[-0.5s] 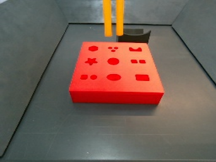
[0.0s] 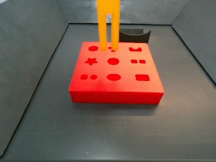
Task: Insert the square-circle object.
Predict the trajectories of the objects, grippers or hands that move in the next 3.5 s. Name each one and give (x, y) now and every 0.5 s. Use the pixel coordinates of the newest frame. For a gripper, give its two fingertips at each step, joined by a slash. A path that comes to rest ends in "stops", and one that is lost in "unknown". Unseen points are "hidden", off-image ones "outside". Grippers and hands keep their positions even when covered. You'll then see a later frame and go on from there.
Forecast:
orange two-pronged peg: (109, 7) (103, 22) (97, 37) (93, 44) (90, 47) (90, 52) (91, 57) (92, 60)
robot gripper: outside outside (83, 29)/(107, 31) (80, 31)/(104, 32) (77, 34)/(101, 35) (78, 39)/(101, 40) (80, 45)/(102, 45) (80, 48)/(103, 48)

